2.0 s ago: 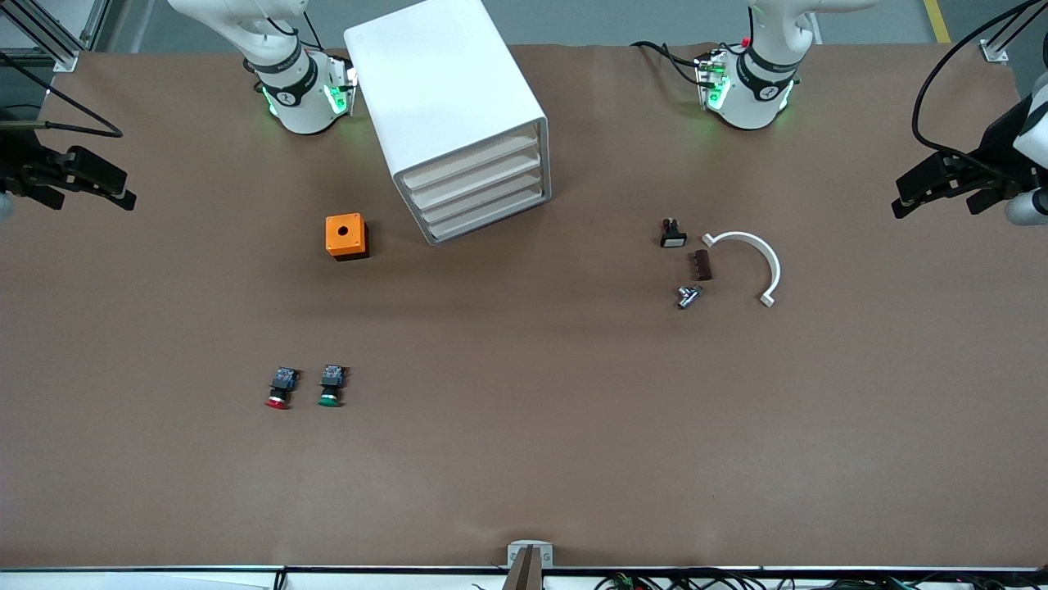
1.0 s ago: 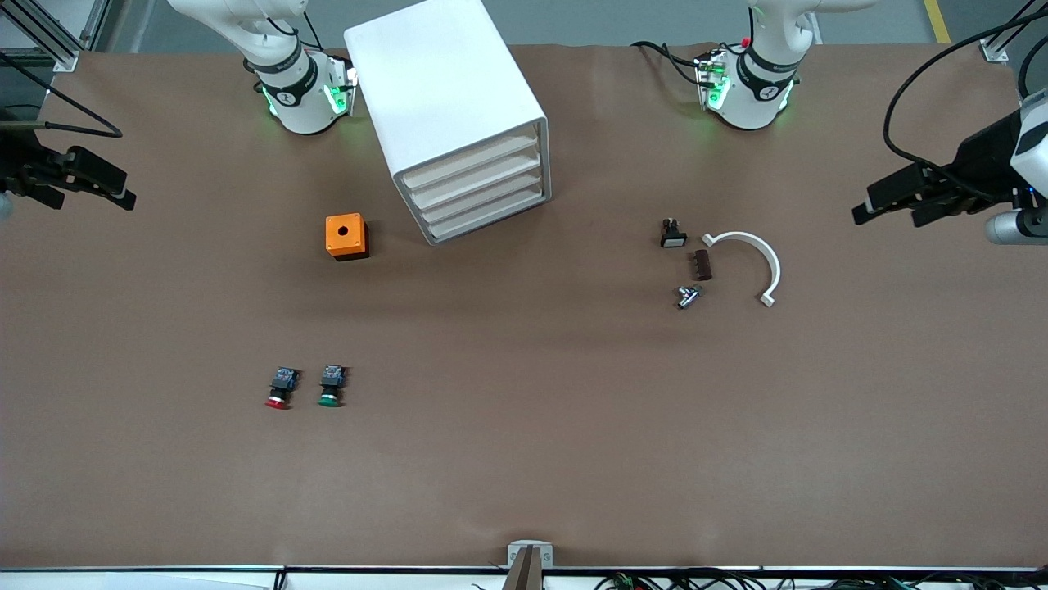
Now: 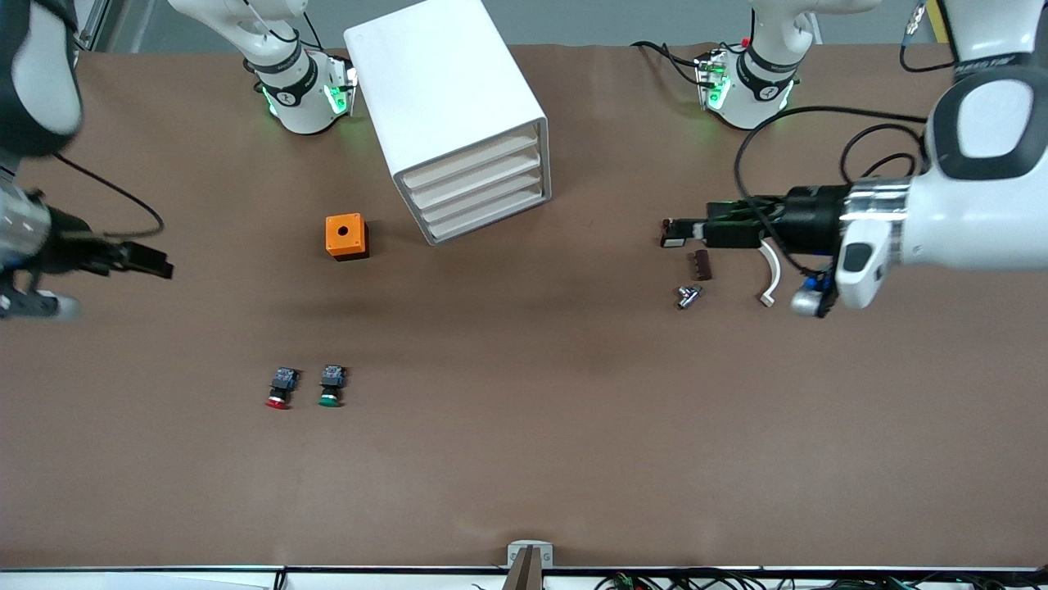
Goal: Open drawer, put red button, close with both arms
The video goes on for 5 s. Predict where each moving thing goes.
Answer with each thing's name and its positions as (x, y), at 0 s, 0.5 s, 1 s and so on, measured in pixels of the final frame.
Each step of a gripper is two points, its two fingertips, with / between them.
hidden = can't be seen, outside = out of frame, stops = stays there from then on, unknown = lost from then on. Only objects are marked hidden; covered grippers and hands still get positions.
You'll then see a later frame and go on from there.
red push button: (282, 388) (282, 388) (282, 388) (282, 388) (282, 388) (282, 388) (282, 388) (282, 388) (282, 388) (277, 379) (269, 336)
white cabinet drawer: (450, 115) (450, 115) (450, 115) (450, 115) (450, 115) (450, 115) (450, 115) (450, 115) (450, 115) (450, 115) (460, 136)
robot's left gripper: (673, 229)/(701, 211) (578, 275)/(608, 235) (552, 295)/(573, 247) (537, 270)/(549, 226) (519, 241)/(527, 201) (514, 217)/(516, 183) (505, 193)/(505, 175) (504, 180)/(504, 164) (498, 168)/(498, 155) (498, 159)/(498, 154) (504, 171)/(504, 167)
robot's right gripper: (112, 271)/(169, 274) (171, 339)/(222, 344) (221, 365)/(264, 372) (255, 368)/(295, 379) (264, 362)/(301, 374) (271, 358)/(307, 369) (272, 365)/(305, 376) (273, 374)/(303, 383) (278, 379)/(296, 385) (274, 367)/(292, 373) (256, 324)/(276, 333)

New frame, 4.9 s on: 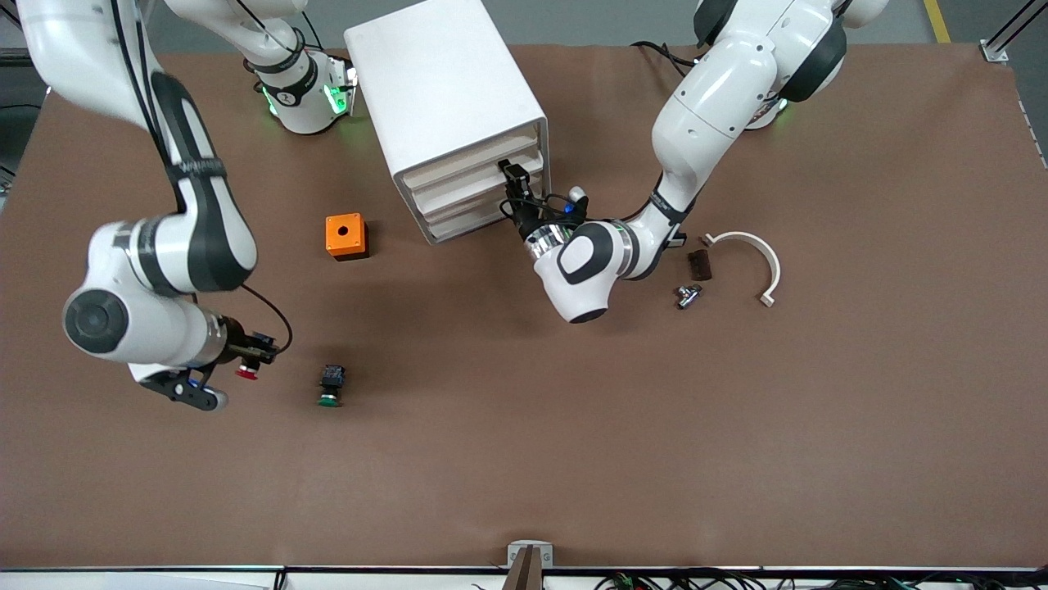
red push button: (254, 357) (310, 277) (412, 229) (472, 211) (496, 209) (514, 208) (514, 208) (514, 208) (514, 208) (514, 208) hidden
white cabinet drawer: (454, 123) (476, 174) (488, 199) stops
robot's left gripper: (501, 164)/(501, 161) (517, 204)/(517, 201) (530, 227)/(531, 221) (527, 250)/(535, 221) (533, 278)/(554, 237) (555, 304)/(587, 268) (564, 334)/(601, 305) (562, 348)/(601, 322) (552, 340)/(590, 315) (526, 312)/(566, 289) (504, 287)/(545, 266)
robot's right gripper: (253, 343)/(272, 350) (316, 258)/(335, 271) (419, 213)/(436, 227) (478, 198)/(492, 213) (507, 200)/(519, 215) (516, 198)/(528, 213) (490, 192)/(522, 224) (373, 241)/(419, 266) (226, 248)/(281, 259) (126, 240)/(187, 241) (93, 242)/(158, 243)

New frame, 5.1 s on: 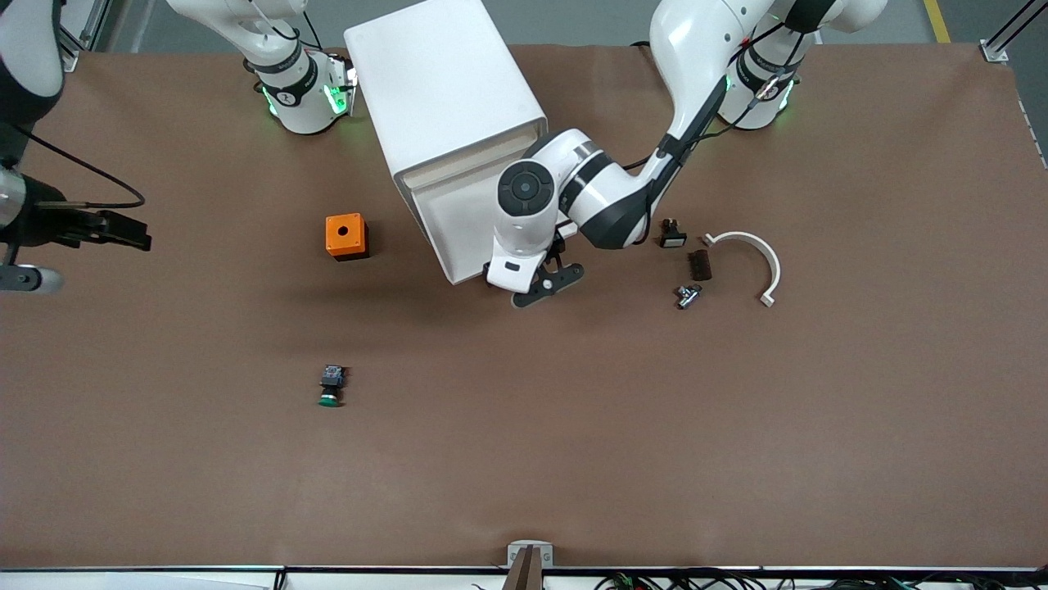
white cabinet drawer: (488, 200) (475, 174) (456, 128) (451, 116) stops
robot's left gripper: (502, 282)/(543, 261) (485, 251)/(526, 232) (466, 221)/(505, 202) (459, 212)/(496, 190) (457, 212)/(493, 188) (455, 213)/(490, 188) (459, 223)/(493, 197) (501, 259)/(539, 227) (626, 230)/(676, 205) (782, 222)/(838, 206) (851, 221)/(907, 208)
robot's right gripper: (84, 241)/(149, 243) (69, 234)/(134, 237) (81, 229)/(145, 231) (75, 226)/(139, 227) (72, 219)/(136, 219) (68, 215)/(132, 216) (61, 205)/(125, 205) (62, 193)/(126, 192) (65, 194)/(130, 193) (67, 195)/(131, 194) (74, 196)/(138, 193)

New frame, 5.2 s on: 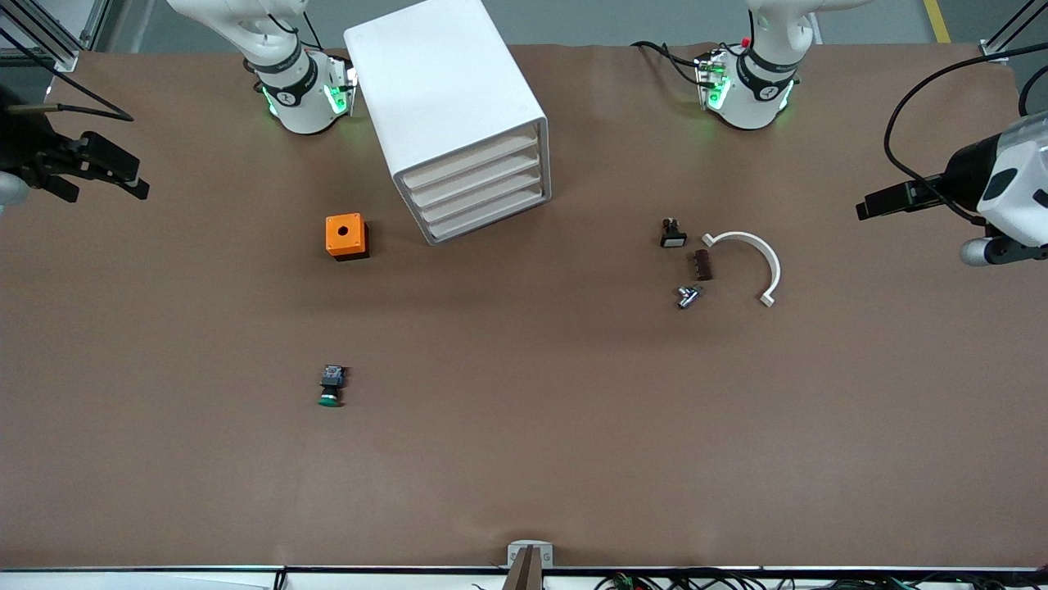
robot's left gripper: (861, 213)/(918, 202) (870, 217)/(924, 210) (877, 210)/(936, 204) (906, 183)/(971, 178) (905, 164)/(971, 159) (901, 170)/(967, 165) (905, 185)/(971, 180) (914, 245)/(981, 239) (919, 247)/(987, 241) (911, 238)/(979, 231) (905, 227)/(971, 220)

